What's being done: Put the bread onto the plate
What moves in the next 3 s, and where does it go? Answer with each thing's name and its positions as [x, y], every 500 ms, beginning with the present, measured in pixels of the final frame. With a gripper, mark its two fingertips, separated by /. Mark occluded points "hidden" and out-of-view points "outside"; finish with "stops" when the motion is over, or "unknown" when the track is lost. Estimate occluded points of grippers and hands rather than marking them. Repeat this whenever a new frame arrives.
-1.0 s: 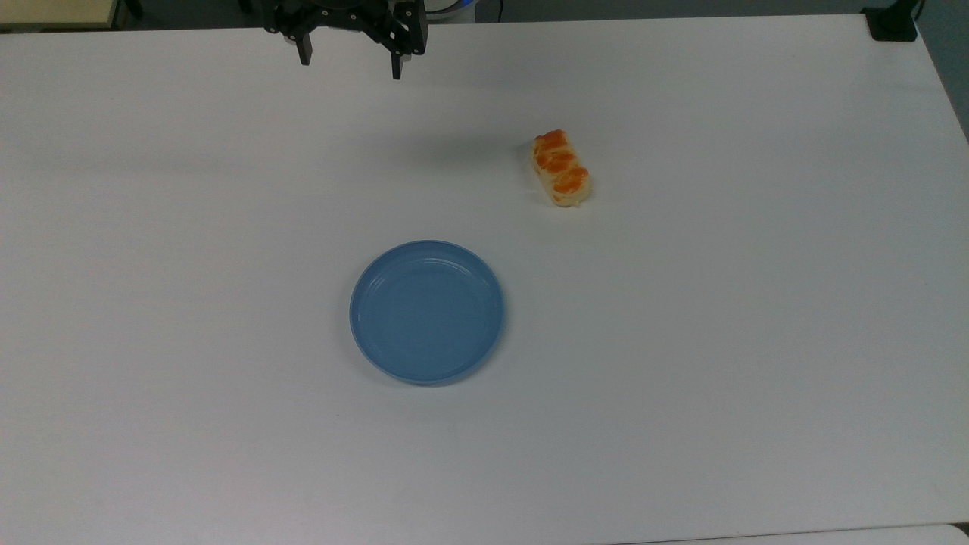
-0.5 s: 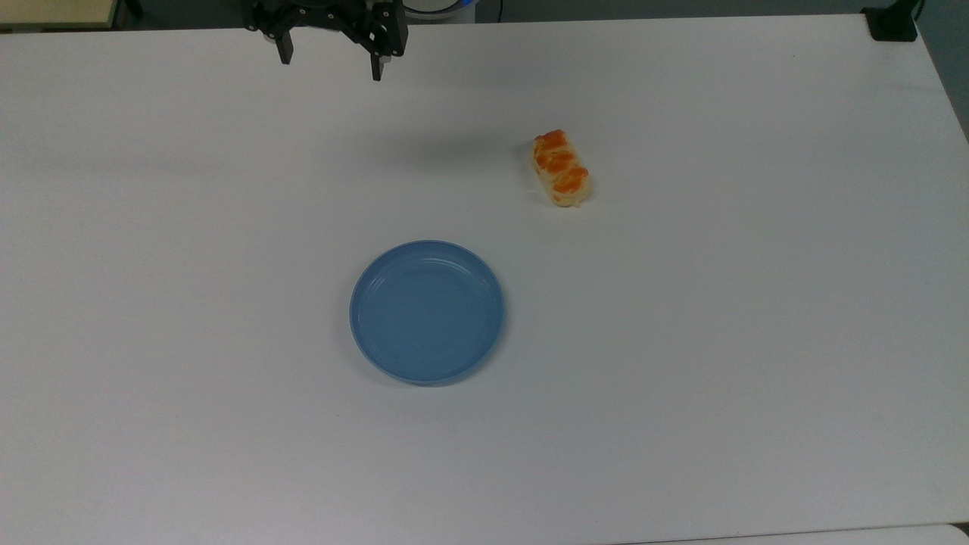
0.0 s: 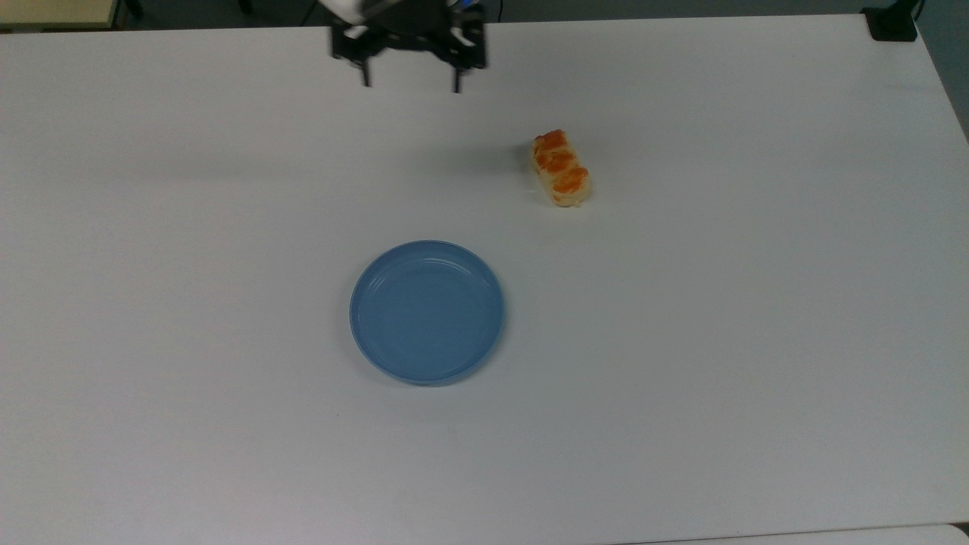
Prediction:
toasted bread: [560, 168] [560, 168] [560, 168] [562, 166] [513, 185] [441, 270] [432, 308]
gripper: [370, 88]/[452, 93] [530, 143]/[591, 132] [551, 181]/[595, 173] [560, 180]/[566, 179] [523, 186]/[529, 185] [438, 273]/[446, 272] [403, 313]/[442, 313]

